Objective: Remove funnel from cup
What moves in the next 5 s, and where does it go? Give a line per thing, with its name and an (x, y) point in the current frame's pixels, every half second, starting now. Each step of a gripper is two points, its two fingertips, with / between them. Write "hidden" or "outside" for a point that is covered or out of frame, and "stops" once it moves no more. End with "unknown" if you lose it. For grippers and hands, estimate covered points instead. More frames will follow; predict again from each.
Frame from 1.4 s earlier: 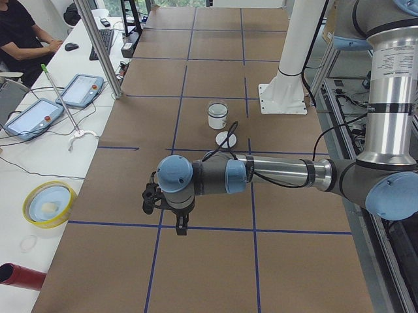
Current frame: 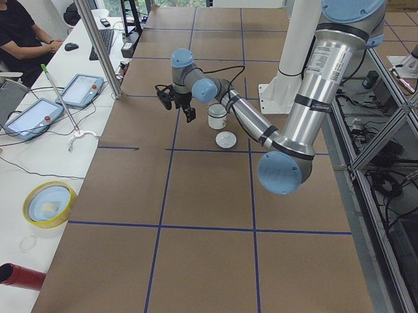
clear glass funnel: (217, 109) (217, 109) (217, 109) (217, 109) (218, 109) (219, 104) (216, 99) (204, 90) (191, 92) (178, 100) (165, 108)
black two-finger gripper: (189, 122)/(193, 119) (203, 110)/(208, 107) (213, 102)/(217, 100) (211, 103)/(214, 102) (210, 104)/(212, 103) (210, 100)/(212, 100) (206, 94)/(208, 94) (195, 85)/(197, 84) (185, 87)/(187, 86) (176, 96)/(178, 95) (167, 105)/(169, 104)

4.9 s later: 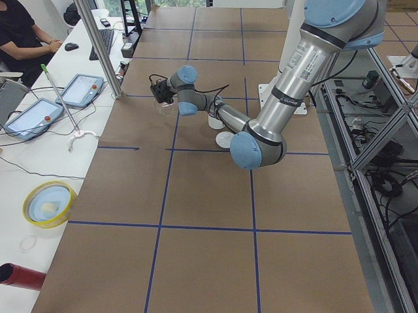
clear glass funnel: (165, 107) (161, 118) stops
black two-finger gripper: (168, 104)/(170, 102) (164, 116)/(166, 115) (164, 119)/(166, 117) (165, 119)/(168, 118) (168, 117)/(171, 115) (170, 114)/(175, 112) (175, 113)/(180, 111) (208, 131)/(213, 128) (221, 137)/(226, 134) (227, 139)/(231, 136) (229, 137)/(232, 134)

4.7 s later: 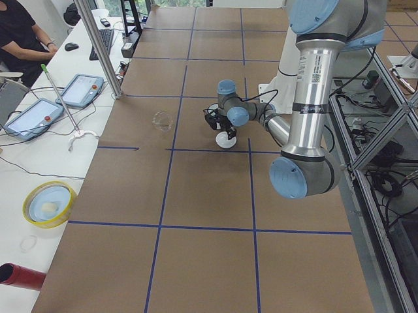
white round lid: (226, 140) (226, 136) (226, 133) (225, 128) (218, 115) (213, 105) (214, 106) (215, 108) stops
black two-finger gripper: (229, 140)/(233, 137) (229, 135)/(232, 133) (229, 131)/(231, 129) (227, 126)/(229, 124) (221, 113)/(223, 111) (216, 103)/(218, 101) (217, 104)/(219, 102) (217, 105)/(220, 104) stops

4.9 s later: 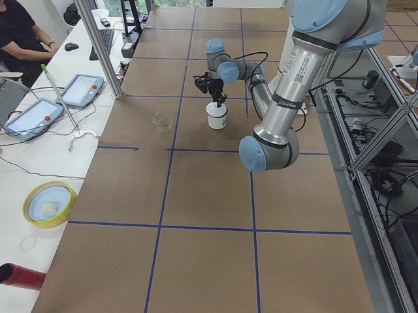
black two-finger gripper: (218, 107)/(220, 106) (218, 107)/(220, 105) (219, 106)/(221, 105) (219, 106)/(221, 105) (219, 107)/(222, 105) (214, 109)/(217, 106) (206, 111)/(210, 108) (192, 124)/(195, 120) (189, 181)/(191, 178) (186, 241)/(188, 237) (184, 243)/(185, 240)

